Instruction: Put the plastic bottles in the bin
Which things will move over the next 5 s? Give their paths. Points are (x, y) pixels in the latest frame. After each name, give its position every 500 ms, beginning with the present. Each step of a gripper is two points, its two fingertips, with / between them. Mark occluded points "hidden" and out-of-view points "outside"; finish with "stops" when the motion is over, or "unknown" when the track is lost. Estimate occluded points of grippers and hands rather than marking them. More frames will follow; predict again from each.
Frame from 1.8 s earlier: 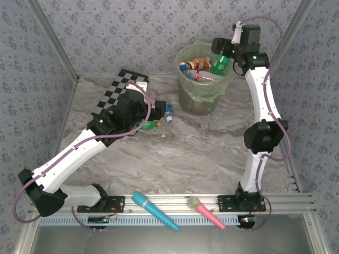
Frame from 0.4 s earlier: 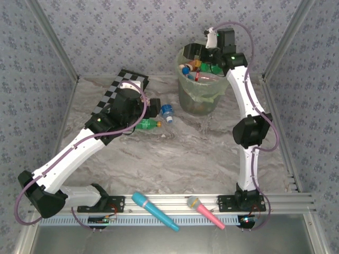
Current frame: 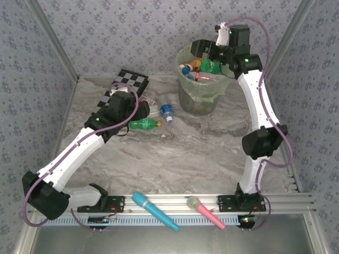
green soda bottle with yellow cap: (144, 124) (144, 124) (144, 124) (145, 123) (145, 123) (150, 112) (164, 86) (184, 63) (195, 63) (199, 68) (200, 72)
robot's left gripper: (123, 110)/(143, 106) (120, 125)/(136, 115) (128, 132)/(136, 118) (135, 131)/(141, 118) (136, 129)/(140, 119) (133, 120)/(138, 110) (147, 77)/(157, 70) (173, 47)/(185, 46) (186, 50)/(198, 52) (188, 51)/(201, 55) (193, 53)/(211, 61)
robot's right gripper: (192, 47)/(208, 51) (195, 60)/(212, 62) (193, 68)/(211, 68) (196, 69)/(215, 68) (198, 70)/(216, 70) (198, 70)/(217, 70) (210, 71)/(230, 72) (217, 71)/(236, 73) stops

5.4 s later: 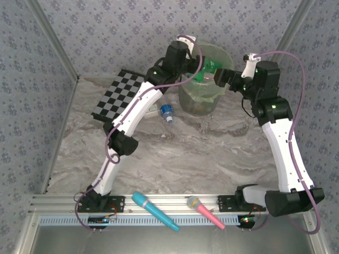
green soda bottle with yellow cap: (201, 71) (200, 72) (204, 73) (205, 76) (207, 77) (202, 78) (196, 77) stops
robot's left gripper: (183, 53)/(199, 57) (183, 61)/(190, 62) (194, 68)/(203, 71) (198, 73)/(208, 77) (177, 60)/(192, 63) (160, 68)/(174, 69) (157, 66)/(172, 66) (148, 76)/(165, 75) (132, 100)/(151, 97) (129, 105)/(147, 103) (139, 105)/(154, 104)
robot's right gripper: (219, 71)/(239, 74) (219, 71)/(239, 74) (219, 71)/(239, 74) (220, 70)/(239, 74) (215, 63)/(221, 65) (207, 68)/(212, 70) (205, 66)/(211, 68) (198, 66)/(205, 68) (196, 60)/(213, 64) (197, 64)/(215, 66) (199, 65)/(217, 68)

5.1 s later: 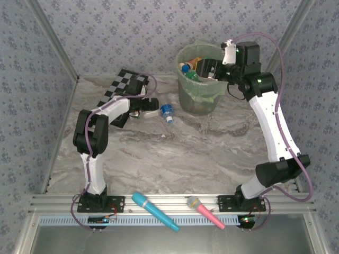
clear bottle with white label: (146, 112) (151, 113) (151, 114) (152, 109) (153, 104) (158, 95) (167, 88) (178, 83) (198, 69) (217, 64) hidden
robot's left gripper: (140, 108)/(155, 106) (144, 121)/(160, 120) (143, 131)/(158, 132) (144, 130)/(154, 130) (144, 128)/(151, 128) (150, 107)/(158, 110) (156, 102)/(164, 106) (155, 101)/(168, 108) (147, 96)/(168, 105) (146, 96)/(168, 104) (144, 97)/(166, 104)
robot's right gripper: (199, 66)/(217, 69) (198, 67)/(216, 69) (198, 68)/(215, 70) (196, 69)/(214, 71) (194, 70)/(210, 73) (182, 68)/(192, 70) (168, 78)/(179, 80) (168, 79)/(175, 81) (198, 59)/(206, 61) (226, 46)/(239, 47) (219, 53)/(232, 51)

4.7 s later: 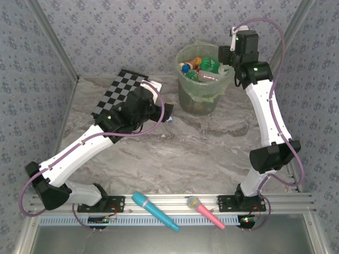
clear bottle with white label: (225, 65) hidden (206, 73) (205, 74) (206, 75) (210, 74) stops
robot's left gripper: (146, 96)/(167, 104) (143, 97)/(165, 104) (141, 97)/(164, 103) (141, 96)/(163, 103) (143, 96)/(165, 102) (142, 96)/(164, 102) (141, 103)/(161, 103) (148, 115)/(163, 110) (153, 107)/(167, 101) (159, 122)/(170, 117) (163, 120)/(169, 118)
robot's right gripper: (225, 50)/(239, 49) (211, 56)/(226, 52) (200, 59)/(217, 54) (203, 57)/(222, 54) (205, 71)/(222, 68) (209, 68)/(225, 67) (210, 59)/(231, 58) (213, 63)/(234, 64) (208, 75)/(230, 73) (212, 74)/(235, 72) (204, 75)/(226, 72)

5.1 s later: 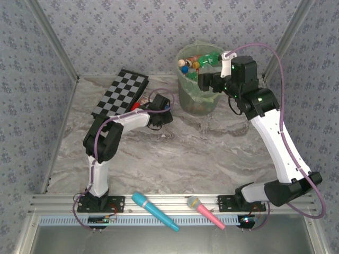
water bottle with blue label: (166, 107) (164, 100) (170, 91) (178, 87) (184, 82) (211, 65) (232, 55) (226, 61) (225, 65) (224, 66) (223, 63)
robot's left gripper: (163, 121)/(169, 119) (157, 117)/(162, 116) (162, 107)/(168, 108) (165, 104)/(171, 107) (161, 102)/(173, 107) (141, 102)/(164, 105) (139, 105)/(160, 106) (140, 109)/(161, 108) (141, 108)/(162, 108) (142, 105)/(163, 105) (142, 104)/(163, 104)
robot's right gripper: (203, 76)/(225, 73) (202, 72)/(222, 73) (190, 67)/(204, 68) (175, 78)/(189, 80) (175, 78)/(183, 79) (214, 52)/(226, 54) (233, 39)/(249, 40) (224, 49)/(239, 49) (214, 56)/(234, 55) (223, 46)/(239, 46) (229, 58)/(241, 59)

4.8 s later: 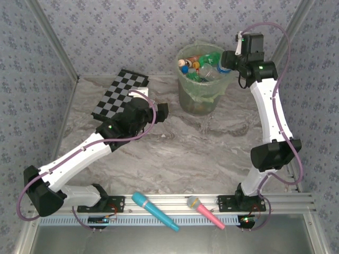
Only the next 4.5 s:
water bottle with blue label: (224, 66) (220, 59) (221, 65) (221, 68) stops
brown bottle with cream cap: (190, 62) (189, 55) stops
robot's left gripper: (141, 104)/(163, 104) (143, 104)/(164, 104) (144, 104)/(165, 104) (145, 105)/(166, 105) (145, 104)/(166, 104) (146, 104)/(166, 105) (144, 102)/(166, 101) (122, 104)/(144, 100) (84, 136)/(103, 126) (85, 131)/(103, 125)
robot's right gripper: (227, 57)/(240, 58) (222, 54)/(233, 55) (216, 63)/(228, 64) (228, 63)/(241, 65) (233, 61)/(244, 63) (221, 68)/(231, 70) (225, 61)/(237, 63) (237, 76)/(256, 83) (233, 112)/(252, 116) (230, 121)/(249, 124)

